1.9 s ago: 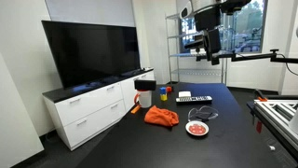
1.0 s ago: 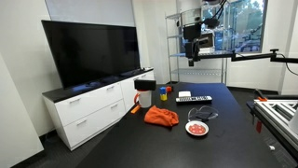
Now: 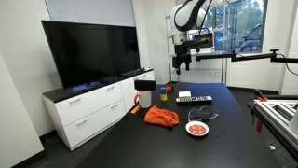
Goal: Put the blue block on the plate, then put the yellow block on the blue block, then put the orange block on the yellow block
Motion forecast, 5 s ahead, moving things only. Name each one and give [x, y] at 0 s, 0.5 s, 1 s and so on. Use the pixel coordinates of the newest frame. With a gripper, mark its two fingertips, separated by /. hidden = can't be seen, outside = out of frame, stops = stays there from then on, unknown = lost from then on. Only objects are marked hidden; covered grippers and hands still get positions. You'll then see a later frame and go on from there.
blue block: [163, 91] [163, 91] [163, 91] [163, 91] [163, 91] [163, 91] [163, 89] [162, 88] [163, 88] [165, 93] [168, 97]
gripper: [187, 70]/[179, 74] [183, 77]/[175, 81] [174, 82]/[166, 85] [169, 84]/[161, 87] [167, 86]/[159, 89] [166, 87]/[159, 91] [164, 90]/[160, 92] [164, 90]/[161, 92] [162, 86]/[159, 87] [162, 91]/[160, 93] [164, 98]/[162, 100]

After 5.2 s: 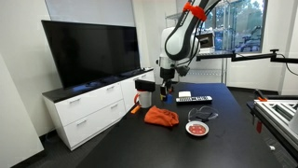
blue block: [169, 98] [178, 107] [188, 115] [192, 119] [193, 119] [195, 120] [197, 122] [197, 123] stops
gripper: [166, 99]/[164, 101] [171, 104]/[171, 107] [182, 114]/[184, 118] [187, 117]/[191, 121] [187, 118]/[191, 122] [189, 118]/[194, 122] [191, 121]/[196, 124] [191, 121]/[199, 127] [188, 116]/[202, 127] [177, 86]/[183, 94] [174, 78]/[173, 85]

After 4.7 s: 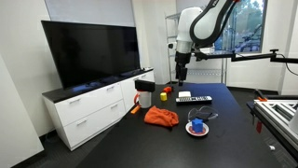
yellow block: [163, 97] [163, 97] [163, 97] [163, 97] [164, 96] [164, 96] [164, 96] [167, 94] [173, 94] [181, 99] [189, 104]
gripper: [177, 79]/[180, 86] [171, 80]/[169, 87] [167, 86]/[163, 92] [166, 89]/[162, 95] [166, 92]/[163, 96] [166, 91]/[162, 96] [165, 93]/[163, 96] [164, 90]/[162, 93] [175, 92]/[177, 95] [189, 103]/[195, 107] [187, 102]/[194, 106]

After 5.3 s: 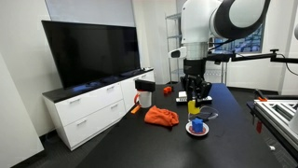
yellow block: [194, 107] [197, 109] [199, 112] [198, 115] stops
gripper: [190, 102]/[197, 107] [191, 104]/[199, 108] [194, 108]/[202, 112] [193, 111]/[202, 115] [192, 112]/[201, 116] [190, 111]/[203, 117] [185, 101]/[202, 109] [179, 71]/[184, 77] [174, 77]/[173, 83] [167, 79]/[163, 84] [168, 83]/[161, 87]

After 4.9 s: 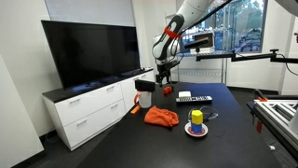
orange block: [168, 90] [168, 90] [168, 90] [168, 90] [168, 90] [166, 89] [162, 86] [168, 83] [188, 90] [196, 95] [198, 98]
gripper: [168, 82]/[161, 87] [168, 85]/[161, 89] [170, 86]/[163, 90] [170, 87]/[163, 91] [170, 88]/[164, 92] [169, 89]/[164, 92] [162, 85]/[158, 89] [168, 81]/[167, 85] [187, 88]/[193, 92] [190, 92]/[199, 98] [193, 96]/[204, 101]

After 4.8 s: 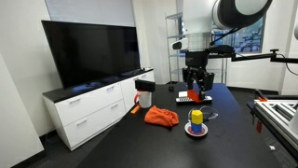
orange block: [196, 96] [200, 100] [200, 104] [199, 107] [199, 108] stops
gripper: [190, 94]/[201, 99] [195, 98]/[206, 103] [195, 101]/[206, 107] [194, 104]/[205, 110] [194, 106]/[205, 112] [194, 106]/[205, 112] [191, 103]/[208, 112] [190, 97]/[204, 105] [182, 74]/[187, 79] [179, 72]/[179, 77] [176, 77]/[174, 82]

